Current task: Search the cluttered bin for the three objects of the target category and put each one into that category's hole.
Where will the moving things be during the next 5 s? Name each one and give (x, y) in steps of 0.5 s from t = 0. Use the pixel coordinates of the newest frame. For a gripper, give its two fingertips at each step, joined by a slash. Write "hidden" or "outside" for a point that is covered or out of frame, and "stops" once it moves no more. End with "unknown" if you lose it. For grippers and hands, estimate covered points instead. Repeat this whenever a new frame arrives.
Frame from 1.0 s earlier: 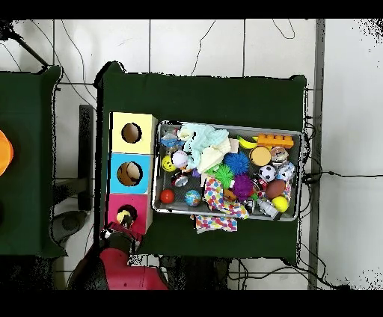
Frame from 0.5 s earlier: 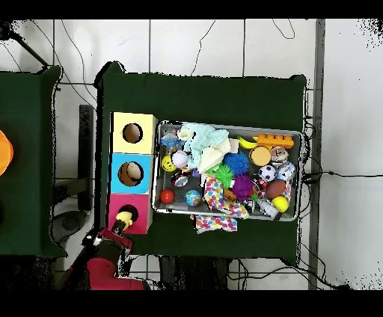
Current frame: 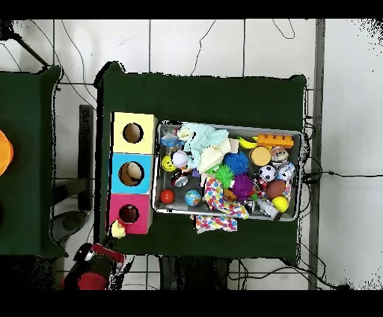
small yellow plush toy: (118, 229) (121, 233) (122, 237) (121, 236) (121, 233) (123, 216) (128, 206) (131, 203) stops
gripper: (118, 235)/(118, 235) (122, 237)/(122, 237) (126, 239)/(126, 239) (123, 237)/(123, 237) (123, 237)/(123, 237) (119, 223)/(119, 223) (119, 207)/(119, 207) (121, 190)/(121, 190) (119, 189)/(119, 189) (121, 191)/(121, 191) (130, 196)/(130, 196)

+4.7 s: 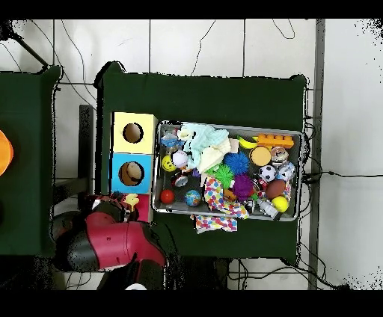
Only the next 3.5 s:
small yellow plush toy: (132, 202) (134, 202) (134, 202) (132, 207) (131, 210) hidden hidden hidden
gripper: (124, 192)/(124, 192) (132, 198)/(132, 198) (132, 199)/(132, 199) (128, 200)/(128, 200) (129, 204)/(129, 204) (129, 204)/(129, 204) (129, 204)/(129, 204) (124, 205)/(124, 205)

